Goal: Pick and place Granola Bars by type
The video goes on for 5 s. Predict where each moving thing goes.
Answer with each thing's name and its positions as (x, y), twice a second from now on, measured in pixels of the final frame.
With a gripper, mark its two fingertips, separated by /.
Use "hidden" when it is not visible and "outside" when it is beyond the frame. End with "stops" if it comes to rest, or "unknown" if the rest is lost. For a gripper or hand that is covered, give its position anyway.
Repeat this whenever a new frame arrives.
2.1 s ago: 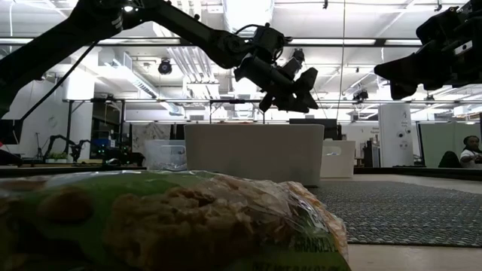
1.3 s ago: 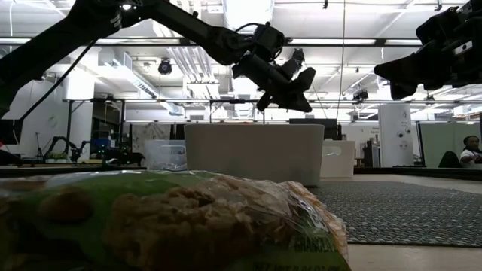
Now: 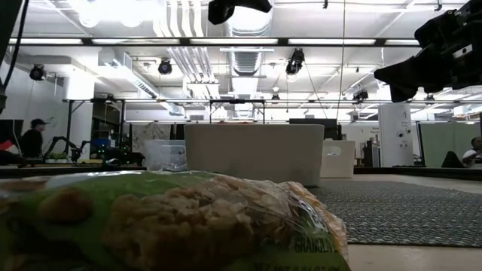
robot's left gripper: (267, 6)/(267, 6) outside outside outside outside outside outside outside outside (187, 70)/(187, 70) (174, 123)/(199, 113)

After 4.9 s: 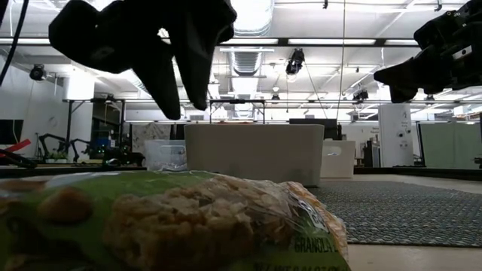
robot's left gripper: (178, 113)/(195, 105) (174, 153)/(220, 137) (170, 176)/(217, 163) (173, 188)/(219, 175) (171, 194)/(216, 182) (165, 202)/(210, 191) (187, 187)/(235, 170) (191, 172)/(240, 155) (218, 190)/(269, 173) (185, 195)/(234, 186) (184, 196)/(232, 187)

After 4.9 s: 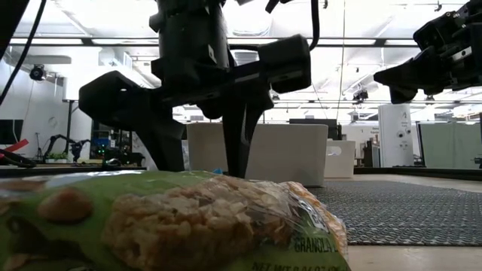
blue granola bar: (214, 199) (212, 197) (215, 192) (252, 148) (327, 68) (308, 50) (258, 62) (243, 83) (244, 104) (241, 114) (235, 114)
robot's left gripper: (184, 195)/(233, 187) (194, 194)/(223, 188) (204, 192)/(218, 189) (222, 170)/(237, 165) (305, 85)/(317, 77) (307, 58)/(315, 52) (256, 55)/(261, 52) (239, 90)/(245, 88) (236, 111)/(243, 109) (234, 113)/(241, 111) (233, 114)/(240, 112)

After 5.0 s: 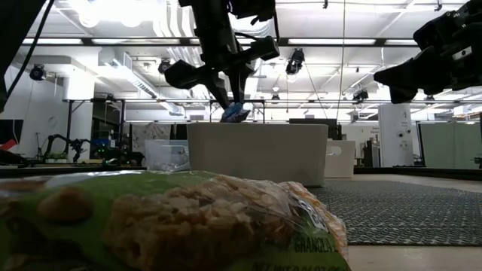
robot's left gripper: (233, 114)/(240, 112) (229, 116)/(240, 112) (229, 116)/(240, 112) (234, 113)/(235, 113) (258, 63)/(258, 63) outside outside outside outside outside outside

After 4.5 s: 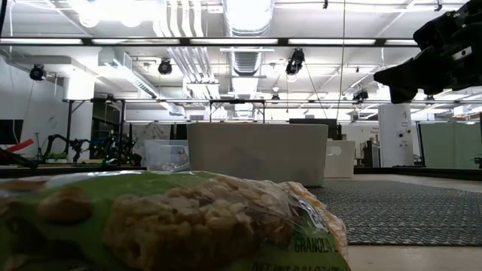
green granola bar: (154, 227) (154, 227) (154, 227) (154, 227) (152, 227) (149, 224) (151, 152) (163, 60) (205, 58) (247, 56) (284, 56)
robot's left gripper: outside outside (171, 93)/outside (147, 186)/(110, 167) (133, 242)/outside (128, 245)/outside (107, 255)/(88, 268) (210, 53)/(211, 40) (260, 15)/(265, 9) (287, 35)/(292, 33) (284, 55)/(287, 55)

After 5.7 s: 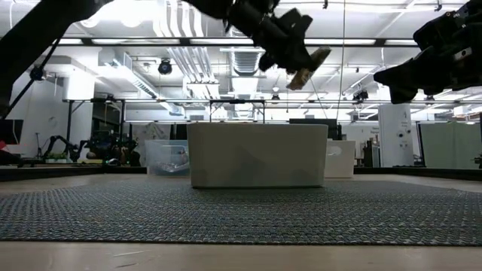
green granola bar: (309, 69) (301, 75) (310, 84) (309, 107) (304, 119) (305, 118) (305, 119) (305, 117) (305, 115) (305, 112) (311, 114)
robot's left gripper: (310, 65)/(312, 64) (302, 73)/(304, 70) (312, 79)/(314, 75) (307, 109)/(309, 105) (301, 118)/(302, 116) (304, 113)/(305, 111) (302, 115)/(306, 109) (303, 115)/(309, 108) (305, 109)/(310, 101) (304, 108)/(309, 100) (311, 109)/(316, 101)

